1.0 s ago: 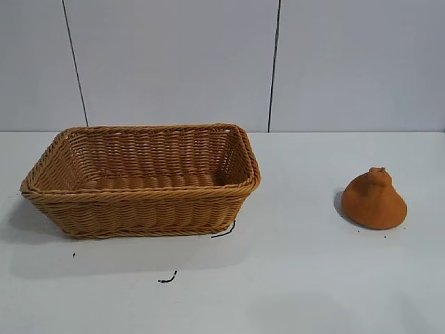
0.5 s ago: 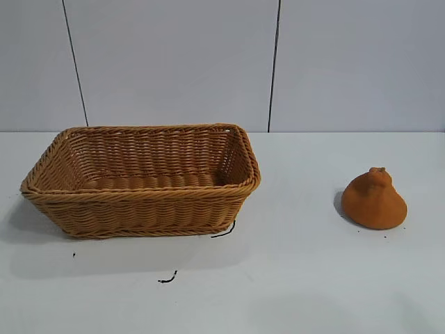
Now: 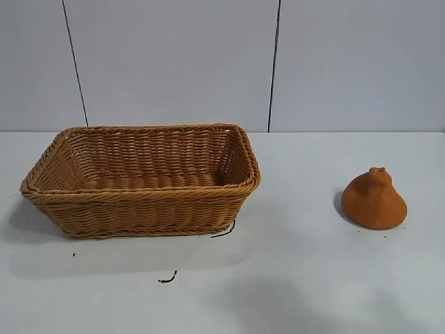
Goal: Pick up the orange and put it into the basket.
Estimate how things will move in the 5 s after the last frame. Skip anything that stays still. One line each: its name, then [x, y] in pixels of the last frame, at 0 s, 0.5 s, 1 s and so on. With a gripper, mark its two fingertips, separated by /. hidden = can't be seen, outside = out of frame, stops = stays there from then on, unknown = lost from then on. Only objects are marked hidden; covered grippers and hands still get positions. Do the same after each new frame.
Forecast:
orange with a knobbed top: [374, 200] [374, 200] [374, 196] [375, 181] [375, 166] [359, 64] [256, 62] [156, 118] [159, 184] stops
black robot gripper: outside outside [366, 135]/[424, 137] [371, 153]/[411, 148] [376, 171]/[398, 159] [358, 71]/[383, 57] [256, 71]/[280, 57] [156, 127]/[177, 115] [141, 173]/[186, 163] [151, 103]/[212, 95] [241, 86]/[299, 82]

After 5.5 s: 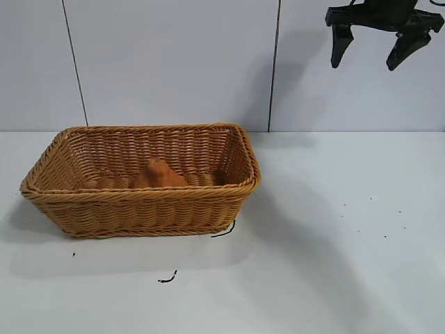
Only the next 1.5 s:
black robot gripper: [334, 68]/[391, 70] [374, 96]/[441, 95] outside outside

